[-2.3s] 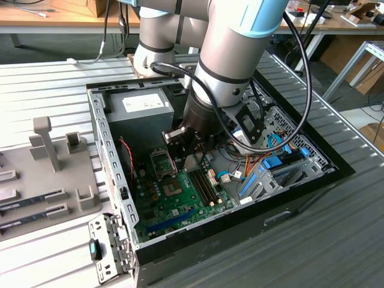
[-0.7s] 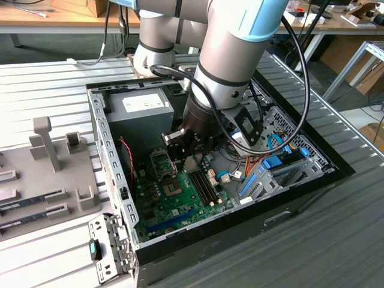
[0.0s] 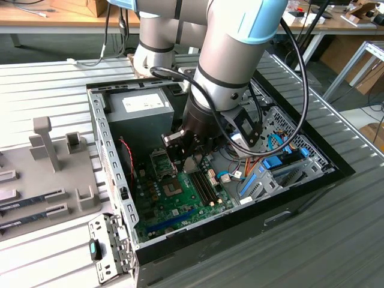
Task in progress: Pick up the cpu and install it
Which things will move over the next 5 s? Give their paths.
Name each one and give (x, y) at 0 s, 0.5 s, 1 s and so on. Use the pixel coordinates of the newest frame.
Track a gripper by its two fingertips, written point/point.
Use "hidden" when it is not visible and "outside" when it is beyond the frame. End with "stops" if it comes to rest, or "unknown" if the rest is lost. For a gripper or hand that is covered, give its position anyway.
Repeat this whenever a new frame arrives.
square silver CPU chip: (191, 164) (191, 165) (190, 166) (189, 167) (185, 168) (182, 168) (179, 168) (177, 168) (176, 170) (174, 173) (174, 176)
gripper: (197, 162)/(180, 166) (197, 162)/(180, 166) (196, 163)/(180, 167) (195, 164)/(179, 168) (192, 167)/(175, 171) (188, 166)/(172, 170) (185, 166)/(169, 170) (185, 166)/(169, 170) (183, 168)/(167, 172) (181, 171)/(165, 175) (180, 174)/(164, 178)

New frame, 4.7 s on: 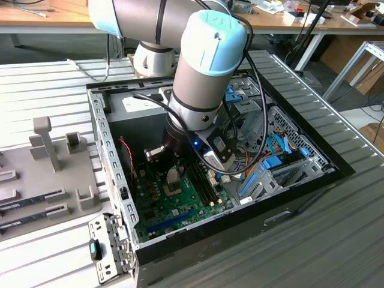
square silver CPU chip: (174, 175) (174, 177) (174, 179) (174, 181) (173, 183) (173, 185) stops
gripper: (181, 172)/(165, 176) (180, 175)/(164, 179) (180, 177)/(164, 182) (180, 179)/(164, 184) (180, 181)/(164, 185) (180, 183)/(165, 187) stops

